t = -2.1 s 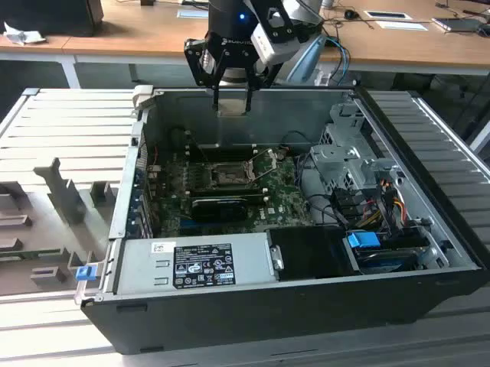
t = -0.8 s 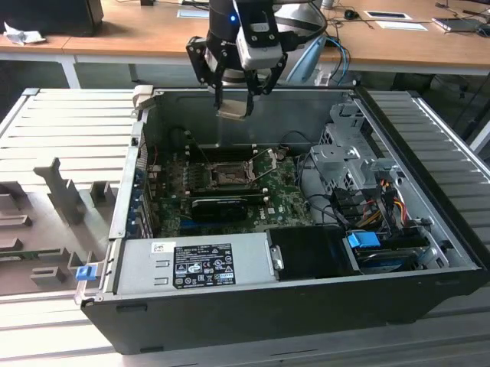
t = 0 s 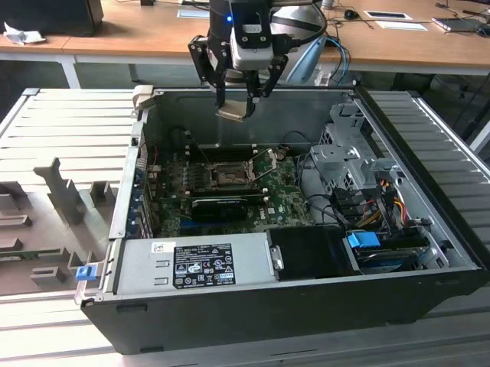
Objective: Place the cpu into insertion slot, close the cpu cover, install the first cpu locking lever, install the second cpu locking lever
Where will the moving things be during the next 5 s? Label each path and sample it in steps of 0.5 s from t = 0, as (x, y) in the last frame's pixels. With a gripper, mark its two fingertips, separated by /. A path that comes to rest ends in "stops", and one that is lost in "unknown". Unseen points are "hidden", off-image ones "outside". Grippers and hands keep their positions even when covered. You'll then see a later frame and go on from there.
gripper: (249, 120)/(223, 114) (249, 122)/(225, 114) (249, 124)/(226, 114) (250, 124)/(228, 114) (250, 125)/(229, 114) (250, 126)/(230, 113) (250, 126)/(230, 113) (250, 127)/(231, 113) stops

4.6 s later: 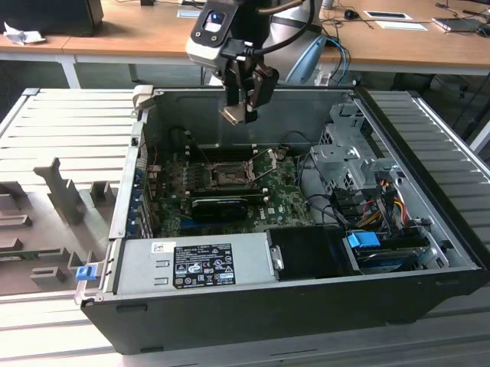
silver square CPU: (236, 114) (237, 116) (237, 119) (238, 121) (238, 122) (239, 123) (239, 126) (239, 129) (239, 133) (238, 136) (238, 140)
gripper: (249, 128)/(234, 114) (249, 129)/(235, 114) (248, 133)/(238, 117) (247, 137)/(238, 121) (247, 138)/(238, 122) (246, 139)/(240, 123) (246, 141)/(241, 124) (245, 144)/(240, 128) (245, 147)/(241, 130) (244, 153)/(241, 136) (244, 156)/(240, 139)

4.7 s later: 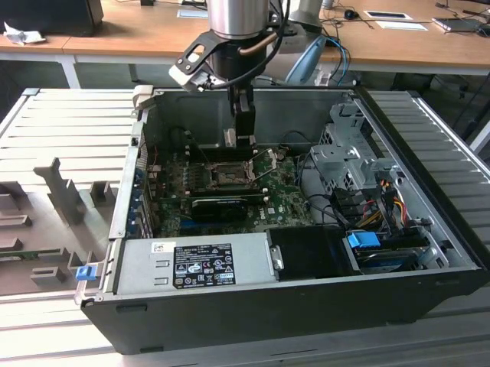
silver square CPU: (238, 138) (237, 142) (237, 146) (236, 150) (235, 155) (234, 159) (233, 163) (232, 166) (232, 167) (230, 169) (229, 171)
gripper: (244, 154)/(241, 137) (244, 158)/(240, 142) (243, 162)/(240, 145) (242, 166)/(239, 149) (241, 172)/(238, 155) (241, 175)/(237, 158) (240, 178)/(237, 161) (238, 181)/(235, 165) (237, 181)/(234, 165) (236, 182)/(233, 166) (234, 185)/(232, 170)

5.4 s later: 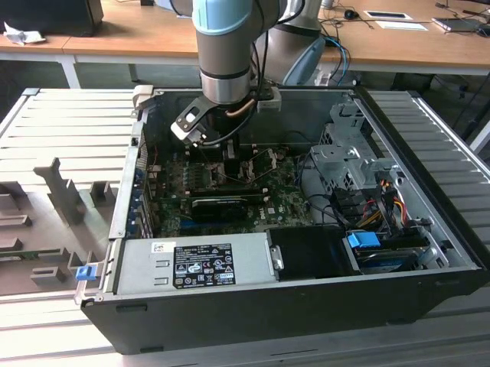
gripper: (234, 187)/(232, 171) (234, 188)/(232, 172) (234, 189)/(232, 173) (234, 189)/(232, 173) (234, 190)/(232, 172) (234, 189)/(232, 171) (234, 188)/(232, 170) (235, 186)/(232, 168) (234, 183)/(233, 174) (234, 177)/(234, 176) (234, 176)/(234, 176)

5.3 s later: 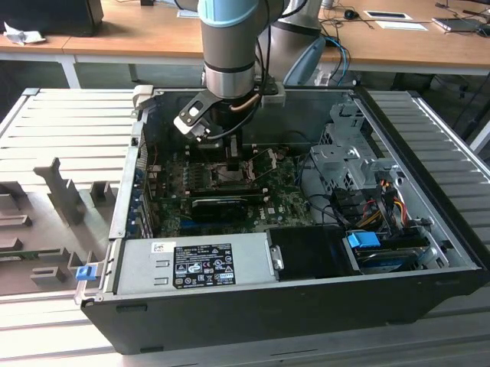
gripper: (235, 176)/(235, 176) (237, 176)/(237, 175) (236, 173)/(236, 173) (236, 163)/(236, 163) (239, 163)/(239, 163) (239, 161)/(239, 161) (239, 156)/(239, 155) (243, 154)/(243, 154) (247, 154)/(247, 154) (249, 154)/(249, 154) (252, 154)/(252, 153)

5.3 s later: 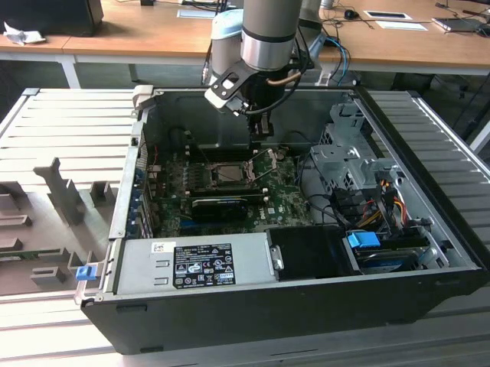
gripper: (254, 154)/(254, 153) (259, 153)/(259, 153) (263, 153)/(263, 153) (266, 153)/(266, 153) (270, 153)/(270, 153) (276, 156)/(276, 156) (287, 159)/(287, 158) (286, 162)/(286, 161) (281, 162)/(281, 162) (278, 163)/(278, 162) (272, 163)/(272, 163)

